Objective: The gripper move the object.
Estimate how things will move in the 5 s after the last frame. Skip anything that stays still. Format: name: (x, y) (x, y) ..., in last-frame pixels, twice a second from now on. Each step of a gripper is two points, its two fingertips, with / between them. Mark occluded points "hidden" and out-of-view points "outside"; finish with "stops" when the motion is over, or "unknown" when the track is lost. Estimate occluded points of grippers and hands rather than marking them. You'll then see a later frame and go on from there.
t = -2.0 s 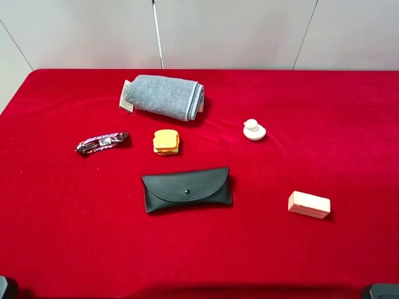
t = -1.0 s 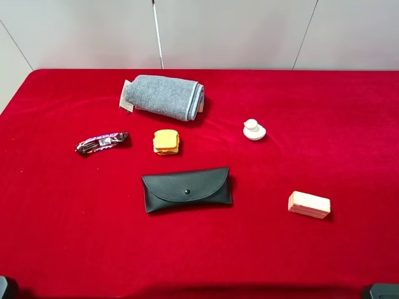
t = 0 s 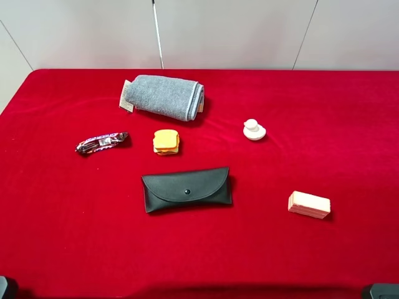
black robot gripper: outside outside outside (361, 83)/(379, 81) (320, 74)/(341, 69) (276, 72)/(294, 64) (240, 75)/(252, 66) (211, 73)/(218, 65) (196, 69)/(201, 62) (181, 74)/(187, 68) (173, 82)/(178, 75)

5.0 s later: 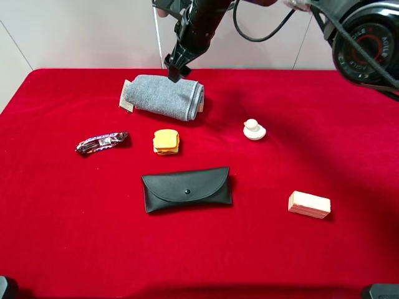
folded gray towel: (165, 97) (165, 97) (165, 99) (163, 100) (163, 100) (162, 100) (162, 100) (162, 100) (162, 99) (166, 85) (172, 73)
black robot gripper: (173, 82)/(178, 75) (171, 93)/(177, 84) (175, 100)/(181, 89) (173, 107)/(180, 95) (176, 107)/(181, 97) (178, 107)/(182, 99) (179, 107)/(183, 100) (179, 107)/(183, 100) (178, 105)/(182, 98) (181, 91)/(184, 84) (188, 79)/(191, 72)

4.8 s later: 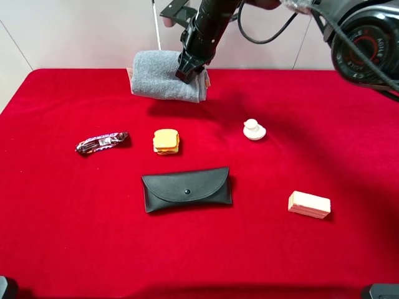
folded gray towel: (169, 76) (178, 67) (186, 53) (210, 57) (262, 74) (312, 96) (343, 116) (353, 125) (358, 129) (358, 134) (348, 137)
black robot gripper: (184, 82)/(188, 75) (195, 72)/(198, 65) (204, 57)/(208, 50) (228, 61)/(232, 54) (282, 79)/(285, 72) (331, 103)/(335, 95) (362, 124)/(366, 117) (372, 134)/(376, 127) (377, 139)/(381, 132) (376, 145)/(380, 138) (361, 151)/(367, 144)

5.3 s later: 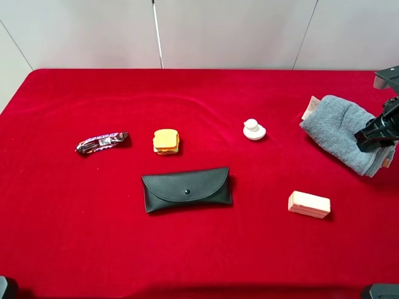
black robot gripper: (360, 149)/(365, 142) (356, 149)/(365, 140) (346, 150)/(368, 134) (340, 152)/(369, 130) (345, 144)/(372, 124) (351, 134)/(377, 117) (368, 124)/(391, 109) (384, 141)/(398, 130) outside outside outside

